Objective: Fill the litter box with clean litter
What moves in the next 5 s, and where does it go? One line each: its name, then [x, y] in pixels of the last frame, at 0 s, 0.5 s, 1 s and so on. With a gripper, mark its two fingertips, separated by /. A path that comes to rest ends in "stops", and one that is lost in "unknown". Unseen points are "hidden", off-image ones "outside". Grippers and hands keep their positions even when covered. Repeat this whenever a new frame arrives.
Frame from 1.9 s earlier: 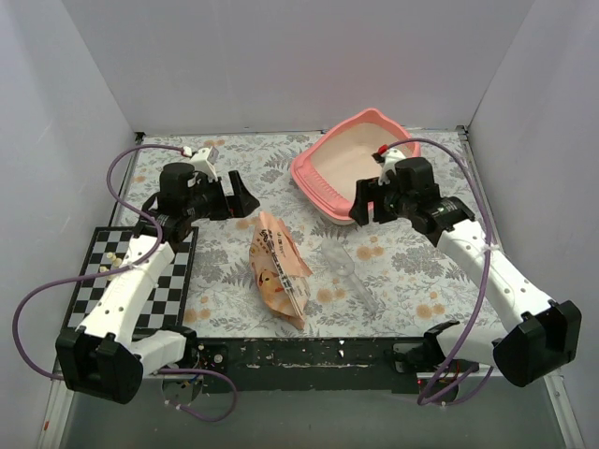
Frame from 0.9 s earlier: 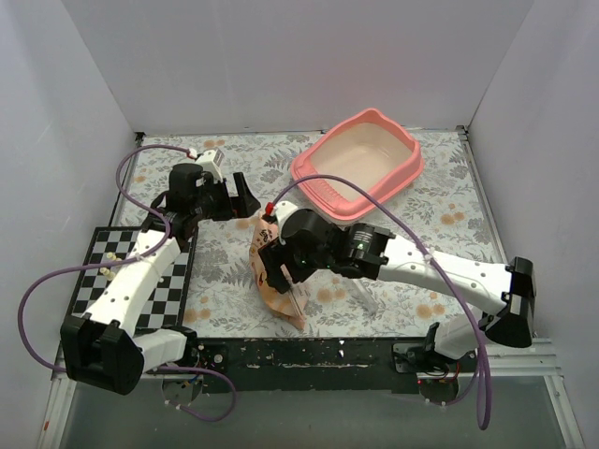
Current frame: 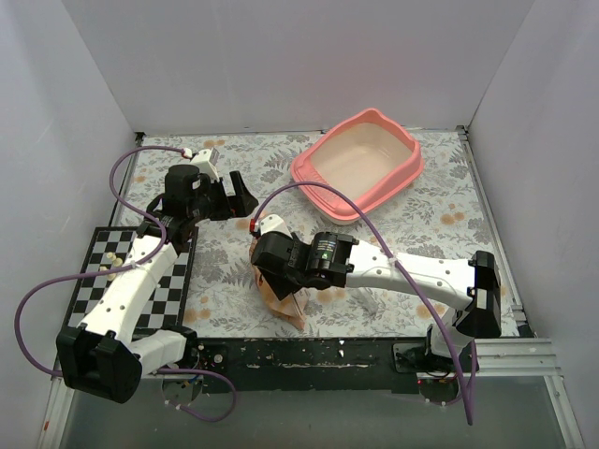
orange cat litter bag: [278, 269] [278, 269] [278, 269] [278, 269] [278, 269] [278, 269] [280, 271] [280, 270] [278, 264] [272, 240] [265, 230]
thin bag sealing clip: [285, 281] [290, 281] [295, 282] [340, 272] [371, 276] [401, 280] stops
robot's left gripper: [226, 204]/[257, 201] [226, 204]/[257, 201] [226, 205]/[257, 201] [230, 203]/[260, 199] [247, 196]/[274, 195] [265, 199]/[286, 202] [280, 220]/[293, 223] [287, 228]/[288, 228] [275, 217]/[276, 217] [249, 192]/[250, 192] [227, 194]/[227, 193]
robot's right gripper: [278, 286]/[296, 273] [280, 286]/[293, 276] [296, 272]/[296, 272] [393, 246]/[393, 246] [409, 266]/[409, 266] [389, 268]/[414, 269] [387, 265]/[411, 265] [386, 268]/[410, 267] [345, 242]/[363, 236] [306, 207]/[318, 193] [296, 238]/[303, 217]

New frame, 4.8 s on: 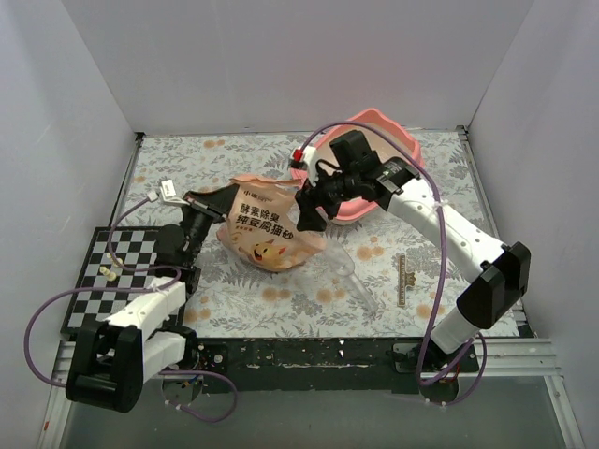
orange cat litter bag: [269, 224] [258, 241] [260, 244] [269, 241] [278, 238] [285, 241] [286, 248] [286, 249] [286, 249] [287, 251] [288, 257]
robot's left gripper: [234, 183]/[235, 182] [222, 205]/[223, 204] [224, 210]/[224, 210] [225, 211]/[225, 211] [231, 179]/[248, 187] [242, 185]/[264, 204] [261, 199]/[280, 225] [242, 202]/[265, 230] [248, 210]/[270, 237] [269, 238]/[271, 242] [261, 255]/[263, 257]
robot's right gripper: [297, 227]/[306, 208] [288, 239]/[293, 216] [270, 234]/[272, 211] [265, 231]/[265, 231] [276, 223]/[276, 223] [288, 228]/[288, 228] [295, 241]/[295, 241] [293, 240]/[293, 240] [293, 241]/[293, 241] [295, 241]/[295, 241] [303, 245]/[305, 216]

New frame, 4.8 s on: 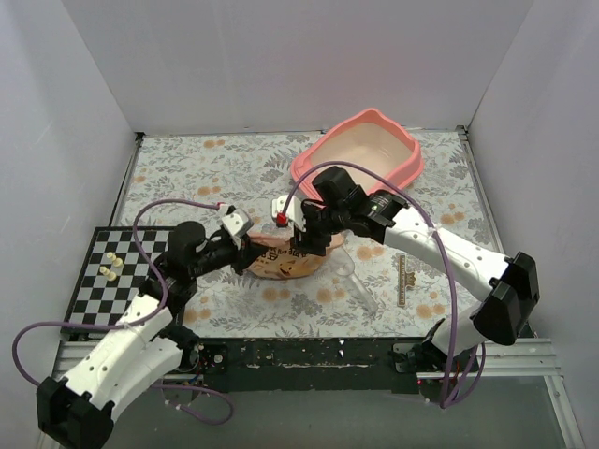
orange cat litter bag: [288, 255] [287, 259] [286, 259] [285, 258] [284, 259] [284, 258] [284, 256] [285, 254] [283, 244] [279, 238] [276, 234]
robot's left gripper: [266, 246]/[268, 248] [257, 256]/[259, 259] [256, 256]/[258, 258] [258, 251]/[260, 253] [261, 248]/[263, 251] [260, 248]/[262, 250] [260, 249]/[262, 251] [256, 238]/[258, 240] [249, 230]/[251, 232] [236, 221]/[239, 223] [234, 225]/[237, 228]
robot's right gripper: [296, 251]/[296, 230] [311, 243]/[313, 215] [304, 249]/[303, 224] [302, 262]/[298, 237] [299, 264]/[296, 247] [298, 260]/[296, 233] [300, 244]/[300, 244] [303, 216]/[303, 216] [304, 208]/[304, 208] [290, 200]/[290, 200] [313, 188]/[338, 174]

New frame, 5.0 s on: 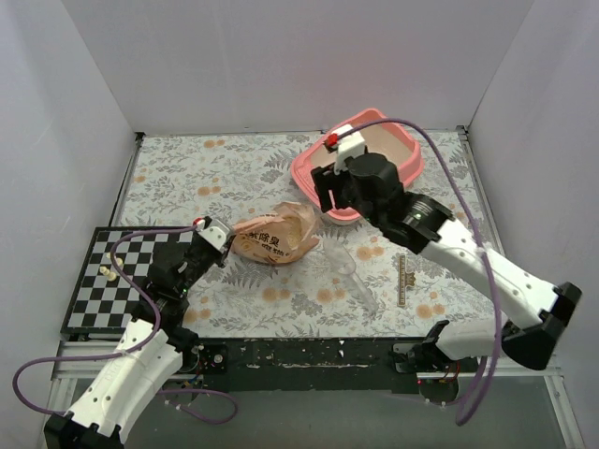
clear plastic scoop: [347, 271] [347, 271] [347, 271] [349, 260] [345, 218] [317, 211] [296, 205] [297, 198] [295, 202] [290, 197] [279, 181]
robot's left gripper: [233, 225]/[237, 228] [213, 197]/[238, 215] [224, 188]/[247, 203] [237, 203]/[258, 212] [256, 178]/[269, 182] [280, 172]/[287, 170] [280, 173]/[284, 172] [278, 187]/[284, 186] [279, 187]/[281, 187] [269, 191]/[271, 191] [245, 173]/[246, 173]
robot's right gripper: [316, 188]/[341, 174] [350, 269]/[371, 256] [353, 298]/[370, 289] [357, 295]/[360, 293] [353, 248]/[359, 244] [336, 234]/[341, 227] [332, 234]/[336, 226] [334, 227]/[339, 219] [330, 231]/[334, 223] [325, 226]/[346, 199] [333, 161]/[357, 154]

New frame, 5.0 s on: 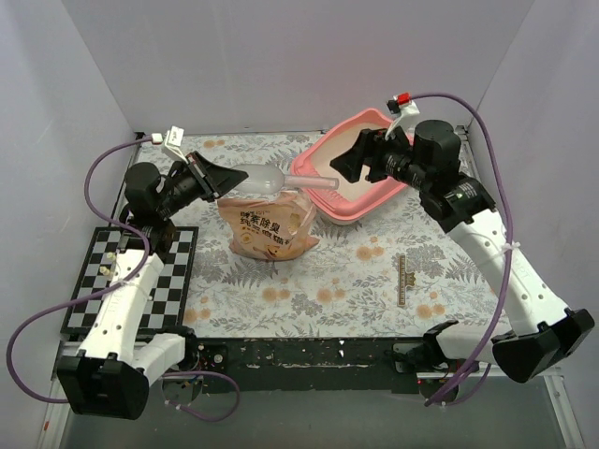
clear plastic scoop: [278, 180] [282, 182] [280, 178] [279, 178] [279, 180] [292, 183] [326, 190] [335, 200] [334, 201] [328, 201] [327, 200]
robot's left gripper: [245, 173]/[246, 172] [249, 174]/[249, 173] [250, 171]/[250, 170] [251, 170]/[251, 170] [251, 172]/[252, 171] [249, 179]/[255, 179] [244, 183]/[260, 199] [252, 188]/[268, 210] [258, 212]/[270, 228] [242, 193]/[262, 215] [245, 183]/[265, 209]
robot's right gripper: [332, 161]/[354, 156] [324, 171]/[333, 171] [317, 181]/[322, 180] [309, 181]/[313, 180] [309, 183]/[312, 183] [316, 181]/[319, 180] [352, 198]/[358, 196] [358, 209]/[363, 206] [352, 204]/[358, 202] [348, 203]/[354, 200] [347, 203]/[352, 201]

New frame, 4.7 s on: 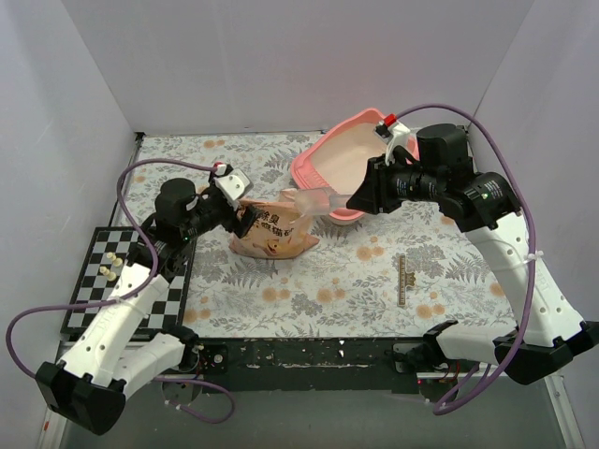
orange cat litter bag: [273, 227] [274, 227] [275, 227] [278, 233] [278, 239] [271, 244] [261, 245] stops
clear plastic scoop: [327, 202] [327, 199] [325, 200] [316, 215] [303, 222] [294, 238] [277, 241] [282, 239] [294, 237] [304, 238] [312, 239]
robot's left gripper: [242, 187]/[263, 210] [249, 186]/[267, 213] [257, 208]/[258, 211] [255, 223]/[257, 225] [251, 229]/[253, 232] [243, 225]/[246, 227] [225, 221]/[228, 223] [233, 226]/[235, 228] [249, 231]/[251, 232] stops
robot's right gripper: [347, 203]/[353, 200] [347, 204]/[352, 201] [349, 198]/[354, 196] [334, 210]/[340, 206] [305, 220]/[311, 216] [294, 242]/[298, 241] [271, 242]/[274, 242] [298, 236]/[300, 237] [324, 242]/[326, 243] [333, 244]/[333, 246] [343, 246]/[343, 247]

